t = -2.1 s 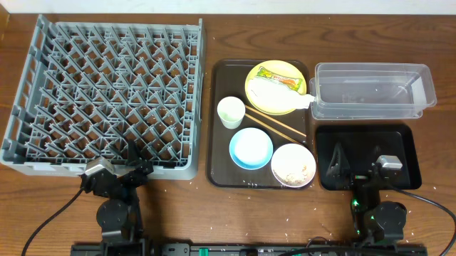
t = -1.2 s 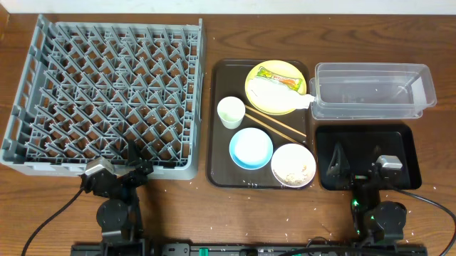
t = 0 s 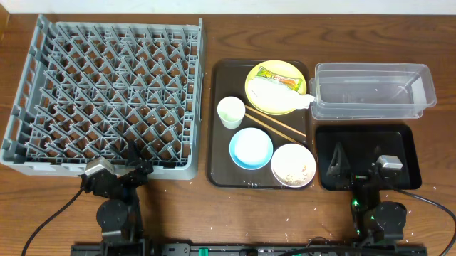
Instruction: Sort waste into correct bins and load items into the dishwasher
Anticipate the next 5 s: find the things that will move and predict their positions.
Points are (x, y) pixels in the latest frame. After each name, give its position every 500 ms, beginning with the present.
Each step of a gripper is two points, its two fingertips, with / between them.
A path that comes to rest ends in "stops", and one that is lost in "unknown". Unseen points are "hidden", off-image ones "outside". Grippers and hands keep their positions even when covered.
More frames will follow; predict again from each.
white crumpled napkin: (279, 95) (279, 95) (279, 95) (279, 95) (279, 95) (279, 95) (280, 94) (282, 93) (309, 90) (337, 88) (357, 86)
green and orange snack wrapper: (279, 78) (279, 78) (279, 78) (279, 78) (279, 78) (279, 78) (279, 78) (281, 79) (312, 87) (342, 94) (365, 100)
robot's right gripper: (338, 143)/(374, 147) (340, 141)/(376, 144) (333, 124)/(374, 116) (296, 67)/(330, 49) (266, 64)/(292, 45) (266, 92)/(285, 71) (270, 96)/(279, 84) (275, 80)/(275, 80) (359, 39)/(359, 40) (382, 72)/(384, 82) (372, 50)/(387, 82)

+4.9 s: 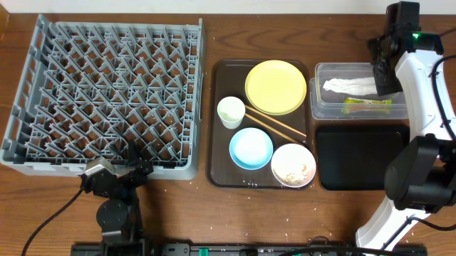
pale pink bowl: (294, 165) (294, 165) (294, 165) (294, 165) (294, 165) (294, 165) (294, 165) (292, 164) hidden hidden (355, 148)
robot's right gripper: (378, 51)/(386, 85) (342, 50)/(376, 69) (266, 127)/(300, 118) (260, 179)/(283, 165) (268, 180)/(279, 171) (274, 179)/(277, 176) (274, 181)/(279, 176) (276, 176)/(276, 176) (275, 167)/(275, 167) (311, 150)/(311, 150) (336, 145)/(336, 145)

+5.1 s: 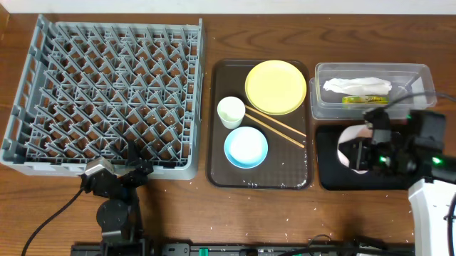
pale pink bowl: (358, 149) (359, 148) (361, 143) (369, 146) (341, 147) (310, 150) (296, 157) stops
white cup: (231, 112) (231, 112) (231, 112) (231, 112) (231, 112) (231, 112) (231, 112) (231, 112) (231, 112) (237, 97) (255, 60)
robot's right gripper: (341, 146)/(341, 146) (353, 141)/(353, 141) (364, 134)/(364, 134) (379, 136)/(379, 136) (350, 137)/(350, 137) (291, 143)/(291, 143) (273, 165)/(273, 165) (267, 168)/(276, 164) (241, 94)/(259, 91) (244, 111)/(244, 111) (269, 57)/(269, 57)

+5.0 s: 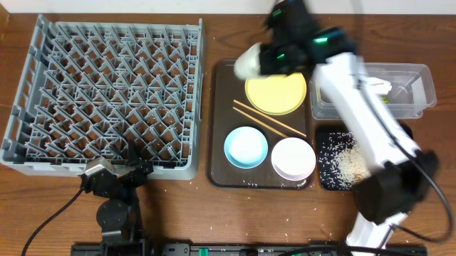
white cup: (251, 63) (290, 50) (278, 70) (256, 74) (219, 86) (210, 92) (208, 96) (209, 97) (197, 90) (179, 85) (167, 93)
robot's left gripper: (99, 157)/(131, 142) (115, 151)/(146, 141) (140, 114)/(166, 107) (194, 99)/(194, 74) (201, 106)/(199, 81) (203, 108)/(201, 89) (203, 108)/(201, 92) (203, 105)/(201, 95) (196, 103)/(194, 92) (167, 86)/(166, 76) (149, 103)/(154, 87)
robot's right gripper: (265, 61)/(265, 61) (297, 58)/(297, 58) (275, 74)/(275, 74) (260, 67)/(260, 67) (214, 87)/(214, 87) (207, 90)/(207, 90) (201, 95)/(201, 95) (201, 97)/(201, 96) (216, 86)/(218, 81) (229, 84)/(238, 83) (241, 84)/(268, 73)

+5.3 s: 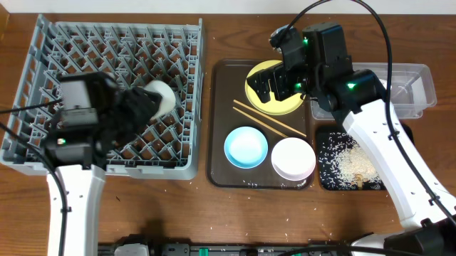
white cup: (160, 98) (167, 120) (173, 135) (173, 136) (173, 136) hidden hidden hidden hidden (173, 136) hidden
light blue bowl: (246, 147) (246, 147) (246, 147) (246, 147) (246, 147) (246, 147) (246, 147) (252, 149) (251, 150) (209, 96) (188, 81)
robot's left gripper: (145, 114)/(160, 100) (154, 131)/(173, 120) (165, 136)/(184, 128) (163, 138)/(189, 126) (173, 114)/(203, 102) (215, 117)/(243, 122) (221, 135)/(239, 141) (234, 147)/(239, 148) (236, 149)/(237, 150) (193, 93)/(194, 93) (121, 79)/(122, 78)
robot's right gripper: (249, 80)/(281, 67) (251, 83)/(283, 70) (251, 84)/(283, 71) (252, 84)/(283, 71) (257, 81)/(289, 70) (298, 63)/(332, 65) (341, 60)/(384, 64) (391, 65)/(433, 89) (391, 64)/(430, 90) (387, 64)/(425, 90) (386, 64)/(424, 90)

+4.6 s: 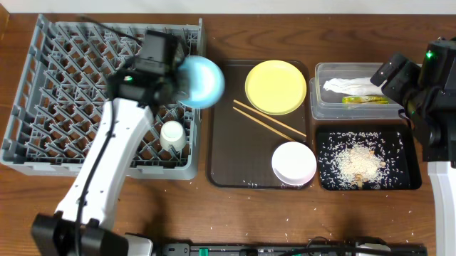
pale pink bowl: (294, 164) (294, 164) (294, 164) (294, 164) (294, 164) (294, 164) (294, 164) (294, 164) (294, 164) (293, 161) (286, 152)
light blue bowl: (199, 82) (185, 81) (172, 79) (159, 77) (157, 77) (166, 82) (172, 100) stops
robot's left gripper: (166, 81)/(167, 81) (123, 81)/(124, 80) (144, 81)/(145, 80) (146, 82)/(147, 81) (143, 84)/(144, 84) (152, 91)/(155, 90) (162, 103)/(181, 105) (199, 105)/(226, 107) (266, 145)/(290, 151) (267, 160)/(288, 163) (272, 157)/(273, 156)

